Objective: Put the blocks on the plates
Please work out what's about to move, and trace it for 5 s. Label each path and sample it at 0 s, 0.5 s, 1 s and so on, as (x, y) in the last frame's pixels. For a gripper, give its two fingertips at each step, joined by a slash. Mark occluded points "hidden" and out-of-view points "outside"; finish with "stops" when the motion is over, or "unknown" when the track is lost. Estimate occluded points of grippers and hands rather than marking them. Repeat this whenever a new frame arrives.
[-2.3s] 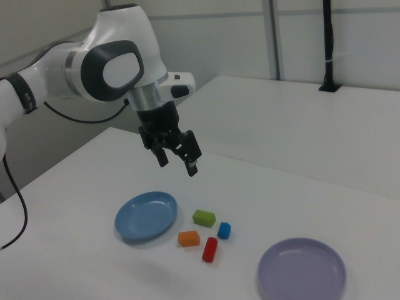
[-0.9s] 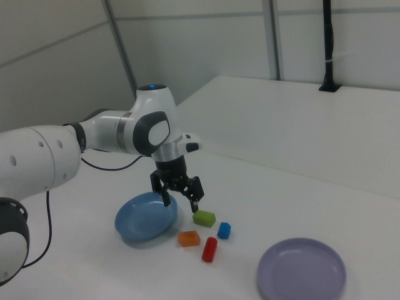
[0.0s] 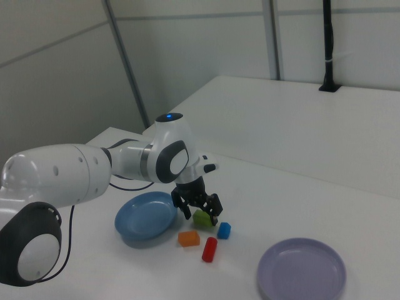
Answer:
green block: (204, 218) (204, 214) (190, 211) (166, 208) (152, 210) (153, 216) stops
gripper: (214, 223)/(190, 218) (215, 224)/(199, 220) (198, 213)/(181, 208) (168, 210)/(153, 207) (161, 214)/(146, 210) (167, 209)/(146, 204) (207, 218)/(183, 213) (210, 235)/(181, 236) (207, 236)/(177, 239) (199, 238)/(169, 242) (195, 242)/(172, 244)

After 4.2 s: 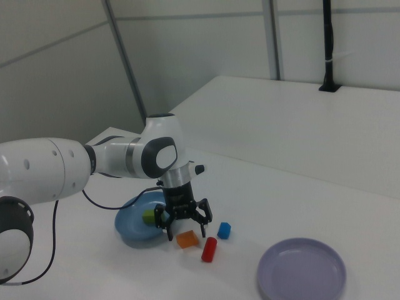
orange block: (187, 239) (188, 239) (189, 238) (189, 238) (190, 237) (189, 237) (188, 235) (167, 228) (140, 220) (132, 221) (137, 226)
gripper: (204, 236)/(174, 239) (198, 239)/(168, 242) (194, 245)/(174, 247) (194, 241)/(179, 243) (198, 239)/(171, 239) (201, 239)/(175, 238) (196, 241)/(184, 241) (188, 230)/(178, 230) (137, 217)/(128, 217) (145, 220)/(130, 221) (181, 203)/(156, 203)

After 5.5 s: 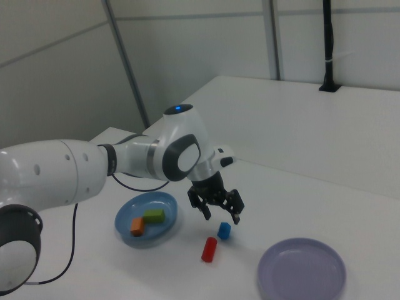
blue cube: (224, 231) (227, 233) (229, 234) (230, 233) (231, 232) (293, 249) (297, 266) (298, 269) stops
red cylinder: (209, 249) (209, 249) (209, 249) (209, 249) (209, 249) (209, 249) (209, 249) (209, 249) (209, 249) (209, 249) (220, 253)
gripper: (236, 222)/(210, 218) (241, 230)/(223, 227) (239, 232)/(227, 230) (240, 236)/(224, 233) (239, 236)/(229, 234) (302, 252)/(289, 248) (308, 269)/(287, 262) (300, 266)/(267, 255) (239, 247)/(207, 240) (222, 255)/(196, 252) (219, 259)/(202, 257)

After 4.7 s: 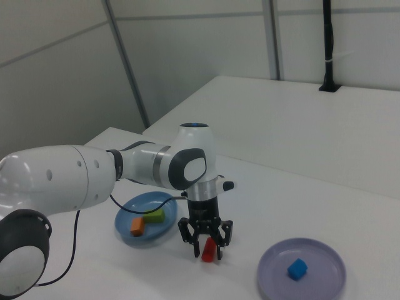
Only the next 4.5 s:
red cylinder: (209, 249) (229, 256) (248, 263) (267, 270) (271, 269) stops
gripper: (220, 258)/(199, 256) (218, 258)/(207, 256) (258, 261)/(245, 259) (273, 279)/(260, 275) (281, 273)/(268, 269) (289, 265)/(259, 256) (245, 228)/(212, 216) (193, 196)/(165, 183) (160, 172)/(131, 160) (149, 166)/(121, 154)

